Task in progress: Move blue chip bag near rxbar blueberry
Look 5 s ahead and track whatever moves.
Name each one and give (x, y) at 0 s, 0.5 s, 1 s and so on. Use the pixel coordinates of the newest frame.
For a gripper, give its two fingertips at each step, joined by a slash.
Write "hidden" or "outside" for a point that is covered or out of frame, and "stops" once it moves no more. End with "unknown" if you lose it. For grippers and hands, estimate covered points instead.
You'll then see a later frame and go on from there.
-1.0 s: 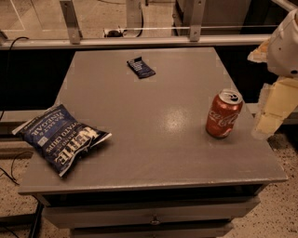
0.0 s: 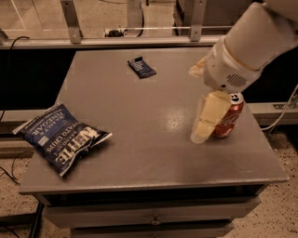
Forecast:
blue chip bag: (61, 139) (61, 139) (61, 139) (61, 139) (61, 139) (61, 139) (60, 137) (59, 134) (63, 130) (77, 109) (79, 90)
robot gripper with yellow fingers: (197, 140)/(190, 72) (144, 151)/(138, 85) (128, 155)/(124, 88) (120, 155)/(118, 89) (99, 157)/(101, 93) (83, 160)/(90, 100) (73, 155)/(81, 111) (67, 147)/(72, 125) (71, 136)/(74, 126) (80, 113)/(83, 105) (81, 95)/(84, 86)

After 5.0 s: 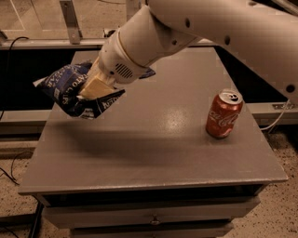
blue chip bag: (79, 90) (101, 77) (137, 63) (156, 55) (174, 47) (174, 52) (174, 57) (172, 59) (169, 62) (168, 65) (168, 65)
robot gripper with yellow fingers: (81, 95)/(84, 86) (104, 82)/(106, 74) (138, 67)/(141, 60) (155, 59)/(157, 53) (172, 51)/(173, 45) (172, 55)/(173, 49) (172, 59)/(174, 53) (170, 63)/(172, 54) (164, 71)/(169, 54) (163, 74)/(173, 41) (170, 68)/(188, 26)

